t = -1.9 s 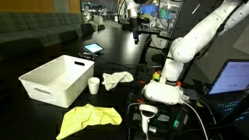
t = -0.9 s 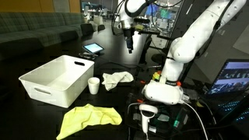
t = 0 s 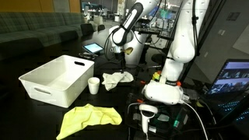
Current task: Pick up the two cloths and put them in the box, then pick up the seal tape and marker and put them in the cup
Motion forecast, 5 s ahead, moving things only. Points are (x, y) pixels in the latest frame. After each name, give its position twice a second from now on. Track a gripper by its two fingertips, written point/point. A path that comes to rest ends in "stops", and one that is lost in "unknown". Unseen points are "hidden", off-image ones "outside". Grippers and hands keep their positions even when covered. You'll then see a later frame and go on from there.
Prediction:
white cloth: (116, 79) (116, 79) (116, 79) (116, 79) (116, 80) (116, 80) (115, 77) (113, 73) (112, 66) (109, 59) (100, 52)
gripper: (125, 69)/(123, 73) (121, 72)/(116, 74) (118, 72)/(112, 75) (119, 73)/(113, 76) (120, 73)/(114, 77) (119, 77)/(114, 80) (118, 79)/(116, 80) (116, 70)/(115, 71) (116, 59)/(116, 60) (115, 53)/(115, 53) (106, 46)/(106, 46)

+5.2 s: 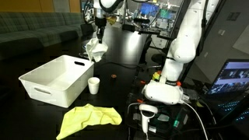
white cloth: (96, 49) (81, 48) (69, 54) (66, 76) (66, 80) stops
gripper: (101, 42)/(101, 43) (87, 40)/(87, 40) (75, 44)/(75, 45) (72, 49)/(70, 51) (81, 46)/(77, 51) (100, 55)/(96, 60) (110, 66)/(105, 70) (114, 74)/(109, 77) (116, 76)/(111, 79) stops

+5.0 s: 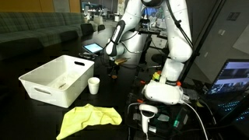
gripper: (117, 74)/(111, 78) (116, 76)/(111, 79) (117, 76)/(111, 79) (117, 75)/(112, 79) (116, 76)/(114, 78) (116, 77)/(116, 77) (117, 75)/(114, 78) (119, 74)/(114, 78) (120, 75)/(115, 79) (121, 76)/(117, 80) (121, 78)/(118, 80)

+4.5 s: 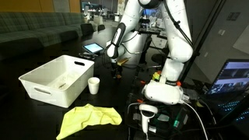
small orange tape roll: (119, 77) (118, 76) (118, 76) (115, 73) (109, 67) (102, 67) (97, 70) (96, 75) (95, 76) (94, 79) hidden
gripper: (121, 76)/(117, 80) (121, 78)/(118, 80) (121, 78)/(118, 80) (118, 74)/(115, 76) (110, 67)/(108, 70) (103, 67)/(102, 71) (97, 70)/(97, 74) (97, 75)/(96, 79) (96, 76)/(95, 80) (96, 76)/(95, 80) (96, 73)/(94, 80)

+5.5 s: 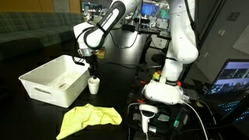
gripper: (98, 72)/(95, 79) (100, 72)/(97, 78) (102, 77)/(100, 83) (105, 88)/(103, 97) (107, 106)/(105, 118) (106, 118)/(103, 132) (108, 118)/(103, 131) (108, 114)/(102, 126) (107, 112)/(103, 122) (106, 118)/(105, 121) (111, 114)/(111, 116)

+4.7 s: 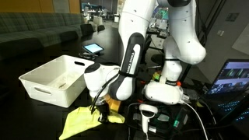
yellow cloth: (89, 120) (93, 116) (105, 98) (99, 89) (92, 77) (84, 60) (76, 44) (69, 45) (65, 53) (69, 75) (70, 77)
gripper: (108, 119)/(107, 121) (111, 108)/(110, 109) (109, 85)/(108, 87) (103, 75)/(101, 77) (99, 68)/(97, 70) (93, 49)/(91, 50) (82, 33)/(80, 34) (72, 37)/(71, 37) (70, 42)/(66, 42) (76, 43)/(65, 45) (91, 54)/(82, 57)

